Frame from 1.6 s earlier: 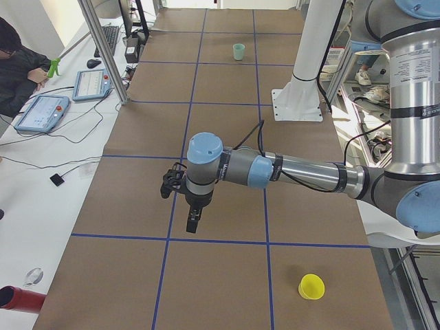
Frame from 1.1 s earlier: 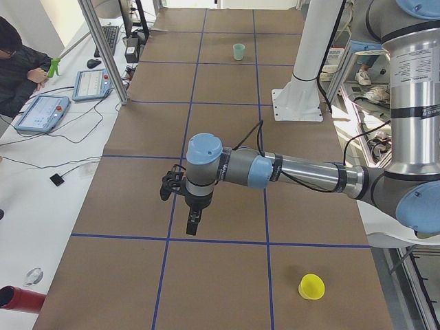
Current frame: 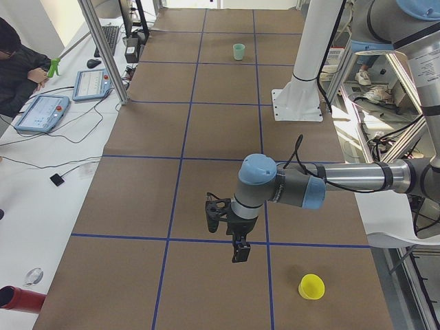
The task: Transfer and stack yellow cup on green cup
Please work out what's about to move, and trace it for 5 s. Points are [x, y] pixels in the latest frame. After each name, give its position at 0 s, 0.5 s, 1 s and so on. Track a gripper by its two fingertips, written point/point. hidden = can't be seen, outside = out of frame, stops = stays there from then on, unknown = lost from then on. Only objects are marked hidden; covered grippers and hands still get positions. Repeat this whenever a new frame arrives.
robot's left gripper: [235, 260]/[230, 235] [258, 232]/[242, 217] [279, 229]/[257, 224] [293, 230]/[269, 231] [298, 251]/[273, 255] [307, 263]/[282, 269] [311, 266]/[287, 273] [313, 276]/[290, 283] [317, 277]/[294, 284] [321, 286]/[298, 294] [322, 291]/[300, 298]
robot's right gripper: [212, 4]/outside [212, 4]/outside [213, 5]/outside [216, 6]/[216, 1] [218, 7]/[218, 3] stops

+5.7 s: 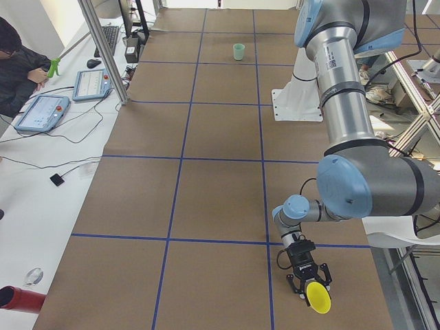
yellow cup: [318, 297] [275, 292] [231, 283] [186, 242] [141, 200] [131, 170] [150, 135] [166, 105] hidden hidden hidden
robot's left gripper: [330, 301]/[311, 307] [330, 313]/[308, 318] [237, 289]/[217, 288] [160, 239]/[146, 234] [127, 206]/[121, 196] [118, 170]/[121, 159] [138, 132]/[146, 122] [163, 101]/[173, 93] [183, 85]/[193, 78] [204, 84]/[214, 77] [214, 82]/[224, 75]
robot's right gripper: [220, 9]/[219, 5] [218, 8]/[217, 4] [214, 8]/[214, 4] [211, 8]/[211, 4] [209, 8]/[210, 5] [208, 10]/[208, 6] [208, 15]/[208, 11] [204, 22]/[204, 19] [196, 37]/[197, 34] [198, 51]/[199, 48] [208, 60]/[207, 59]

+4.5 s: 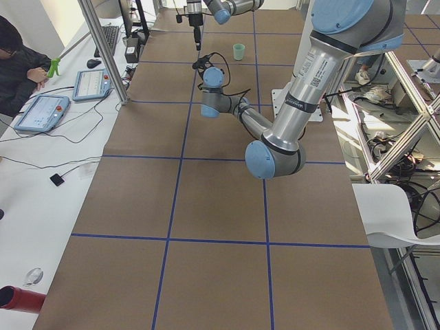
robot's left gripper: [205, 84]/[215, 77] [214, 82]/[224, 75] [217, 73]/[227, 67] [218, 71]/[228, 65] stops
robot's right gripper: [199, 51]/[199, 49] [208, 61]/[207, 59] [212, 62]/[210, 62] [213, 61]/[212, 62] [216, 62]/[214, 63] [218, 64]/[217, 65] [220, 65]/[219, 66] [221, 66]/[219, 67] stops

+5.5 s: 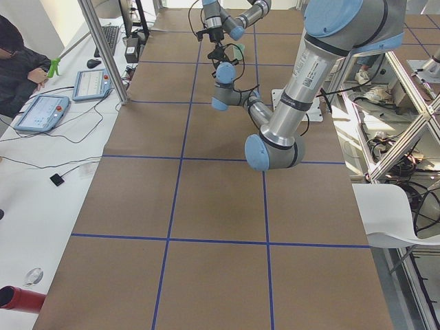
yellow cup: hidden hidden hidden [208, 52] [212, 45] [215, 38] [219, 35] [224, 35] [229, 36] [232, 37] [234, 39]
robot's left gripper: [221, 69]/[232, 62] [220, 70]/[234, 61] [218, 71]/[232, 62] [201, 85]/[214, 74] [187, 101]/[199, 89] [171, 116]/[182, 103] [152, 138]/[164, 125] [138, 176]/[154, 162] [140, 196]/[157, 181] stops
robot's right gripper: [222, 67]/[222, 67] [224, 66]/[223, 66] [216, 59]/[216, 59] [201, 48]/[201, 48] [201, 39]/[201, 39] [210, 33]/[210, 32] [218, 29]/[218, 29] [224, 28]/[224, 28] [228, 32]/[228, 31] [231, 36]/[230, 35] [232, 38]/[232, 38]

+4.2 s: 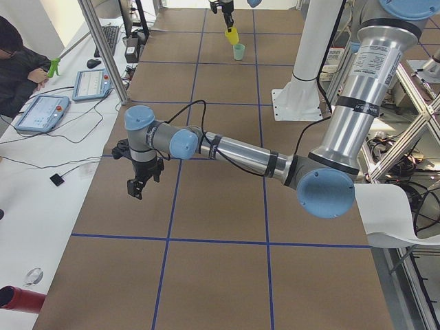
yellow cup: [232, 36] [233, 38] [234, 40] [235, 42] [236, 44] [237, 46] stops
robot's left gripper: [140, 198]/[157, 182] [140, 197]/[156, 182] [139, 197]/[156, 181] [138, 196]/[155, 180] [138, 196]/[155, 180] [139, 197]/[155, 181] [135, 201]/[151, 184] [124, 224]/[143, 205] [128, 250]/[145, 226] [155, 259]/[167, 233] [177, 229]/[184, 204]
robot's right gripper: [230, 34]/[229, 34] [231, 37]/[231, 37] [232, 39]/[232, 38] [232, 39]/[232, 39] [232, 39]/[232, 39] [233, 40]/[231, 37] [229, 33]/[226, 27] [220, 14]/[218, 6] [219, 5]/outside [222, 4]/outside [224, 8]/[225, 3]

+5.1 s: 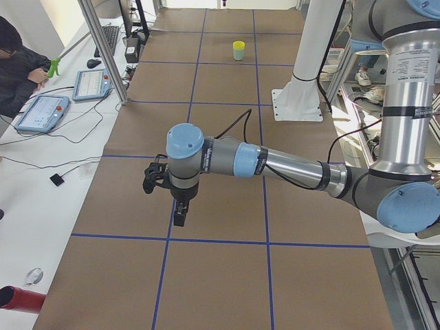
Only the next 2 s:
robot's left gripper: [180, 225]/[186, 200] [191, 229]/[197, 204] [190, 248]/[198, 223] stops

